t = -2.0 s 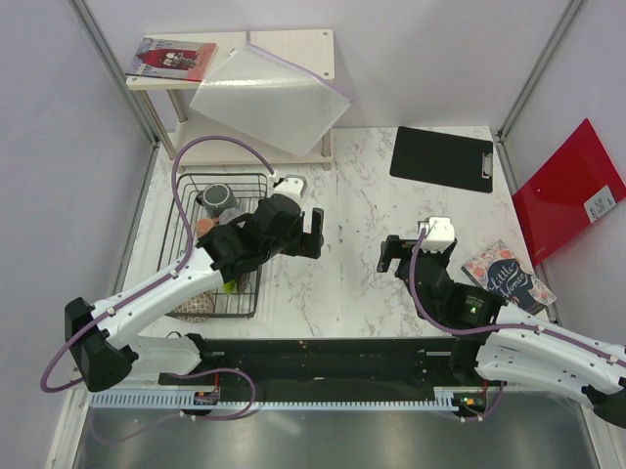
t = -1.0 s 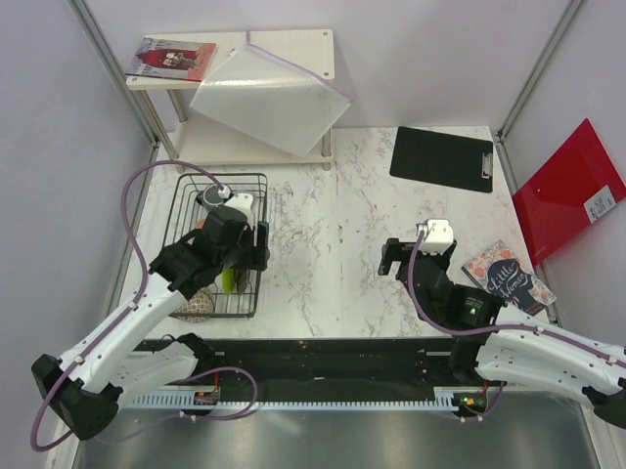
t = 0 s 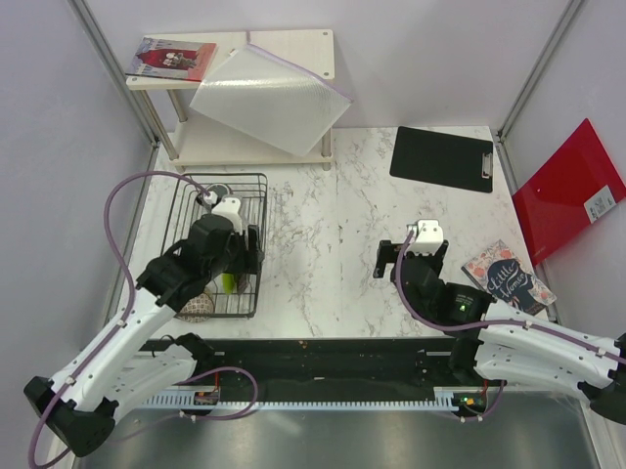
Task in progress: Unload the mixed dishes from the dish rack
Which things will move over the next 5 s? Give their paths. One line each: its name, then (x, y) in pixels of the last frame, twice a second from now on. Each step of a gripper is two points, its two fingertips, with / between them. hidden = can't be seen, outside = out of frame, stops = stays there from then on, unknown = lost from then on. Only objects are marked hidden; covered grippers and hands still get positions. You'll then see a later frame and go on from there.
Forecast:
red floral plate: (243, 268) (243, 268) (248, 265) (248, 262) (244, 250) (244, 232) (305, 212) (322, 196) (328, 200) (333, 207) (333, 210)
robot's left gripper: (236, 252)/(263, 255) (242, 262)/(260, 264) (253, 264)/(253, 264) (251, 262)/(251, 262) (246, 248)/(246, 248) (247, 233)/(247, 233) (316, 216)/(316, 216) (330, 206)/(330, 206) (345, 214)/(345, 214) (348, 222)/(348, 222) (336, 223)/(345, 233)
robot's right gripper: (380, 250)/(416, 250) (381, 251)/(418, 251) (381, 253)/(417, 252) (380, 253)/(416, 253) (379, 254)/(415, 253) (379, 250)/(415, 250) (400, 229)/(436, 234) (424, 234)/(458, 242) (435, 237)/(469, 247) stops

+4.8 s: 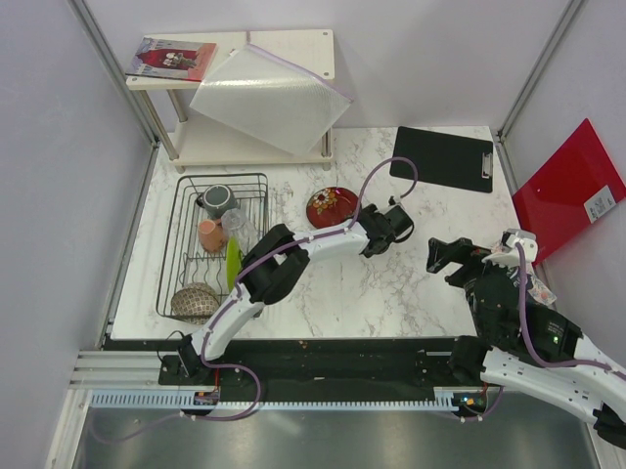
lime green plate: (233, 269) hidden hidden (233, 269) (233, 269) (233, 269) (233, 269) (236, 267) (236, 263) (230, 249) (260, 220)
robot's left gripper: (343, 222)/(348, 228) (334, 212)/(347, 225) (294, 217)/(316, 226) (241, 251)/(263, 253) (233, 268)/(254, 267) (222, 261)/(246, 258) (220, 266)/(242, 262) (234, 264)/(240, 263) (238, 261)/(241, 261) (228, 247)/(231, 247) (234, 210)/(236, 210)
robot's right gripper: (432, 239)/(466, 248) (431, 241)/(465, 250) (424, 249)/(458, 257) (401, 257)/(433, 262) (392, 259)/(423, 263) (386, 259)/(418, 263) (389, 259)/(420, 263) (387, 260)/(419, 264) (384, 262)/(417, 265) (381, 263)/(414, 265) (388, 259)/(420, 261)

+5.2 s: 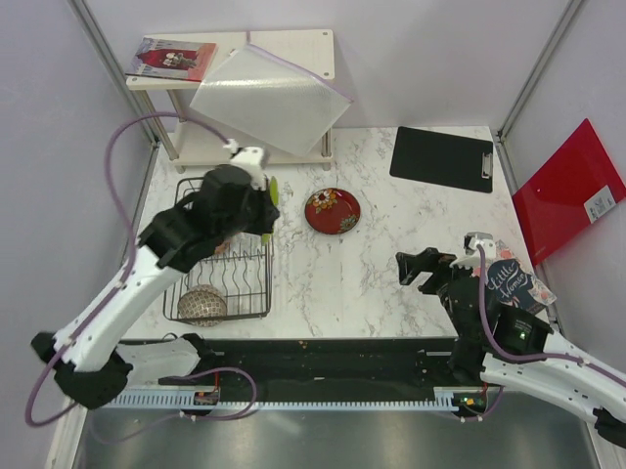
lime green plate: (269, 211) (327, 191) (332, 198) (325, 198) (327, 202) (331, 208) stops
robot's left gripper: (275, 211)/(277, 212) (333, 204)/(334, 204) (347, 208)/(348, 209) (337, 209)/(338, 210) (343, 212)/(343, 213) (341, 212)/(351, 221) (331, 180)/(356, 198) (253, 197)/(290, 202) (230, 237)/(264, 232) (234, 232)/(265, 221) (224, 224)/(254, 211)
robot's right gripper: (398, 254)/(430, 257) (415, 255)/(447, 260) (417, 256)/(449, 261) (415, 256)/(448, 262) (413, 256)/(446, 262) (413, 257)/(445, 263) (415, 257)/(446, 263) (413, 259)/(444, 265) (401, 261)/(432, 266) (400, 263)/(431, 268) (396, 264)/(428, 268)

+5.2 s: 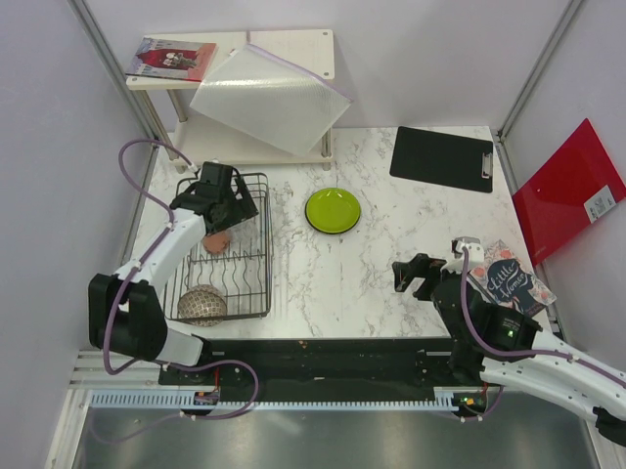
clear drinking glass: (237, 225) (241, 225) (245, 218) (267, 198) (316, 215) (347, 242) (356, 241) (369, 230) (394, 201) (415, 192) (420, 199)
robot's left gripper: (223, 227)/(253, 213) (233, 227)/(255, 217) (229, 221)/(251, 211) (256, 194)/(273, 188) (305, 214)/(303, 217) (336, 237)/(331, 242) (338, 238)/(333, 244) (327, 224)/(328, 226) (303, 226)/(316, 218) (287, 236)/(302, 226) (285, 245)/(300, 236)
robot's right gripper: (395, 263)/(426, 267) (395, 263)/(426, 267) (393, 263)/(425, 267) (388, 259)/(420, 262) (400, 246)/(419, 247) (367, 248)/(384, 239) (359, 243)/(363, 241) (389, 235)/(389, 235) (414, 203)/(414, 203) (435, 194)/(435, 194) (437, 204)/(437, 204)

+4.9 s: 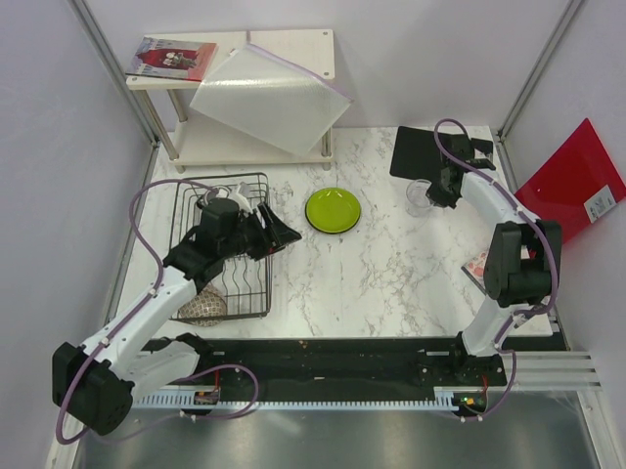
salmon pink mug: hidden hidden (214, 236) (214, 236) (214, 236) (215, 236) (219, 231) (228, 217) (279, 221) (317, 240) (334, 240)
robot's left gripper: (284, 244)/(300, 236) (287, 247)/(303, 240) (247, 222)/(276, 212) (202, 222)/(234, 208) (199, 233)/(229, 220) (206, 237)/(226, 228) (206, 238)/(225, 229) (207, 222)/(227, 213) (270, 219)/(276, 219) (305, 232)/(301, 237) (325, 235)/(321, 238)
robot's right gripper: (436, 203)/(436, 203) (428, 198)/(444, 208) (381, 174)/(405, 184) (362, 250)/(383, 248) (365, 254)/(386, 252) (364, 257)/(385, 254) (364, 258)/(385, 256) (368, 250)/(389, 248) (371, 245)/(392, 242) (359, 239)/(372, 231) (347, 235)/(355, 227)

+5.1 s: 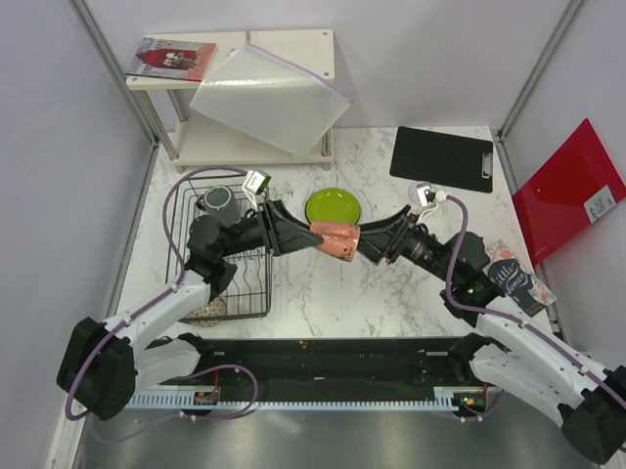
salmon pink mug: (335, 239) (344, 240) (370, 221) (416, 198) (459, 208) (459, 200) (455, 194) (449, 197) (450, 197) hidden (450, 197)
robot's left gripper: (326, 236)/(323, 239) (331, 233)/(330, 236) (307, 210)/(324, 212) (280, 229)/(306, 222) (280, 234)/(305, 227) (280, 246)/(306, 238) (281, 252)/(307, 243) (283, 257)/(308, 247) (283, 257)/(308, 247) (252, 231)/(282, 222) (202, 219)/(232, 204)
robot's right gripper: (345, 236)/(352, 227) (350, 234)/(350, 234) (375, 227)/(375, 227) (439, 215)/(439, 215) (470, 224)/(470, 224) (470, 212)/(470, 212) (468, 204)/(468, 204) (458, 201)/(468, 211) (465, 150)/(483, 170) (354, 200)/(374, 200) (353, 235)/(371, 227)

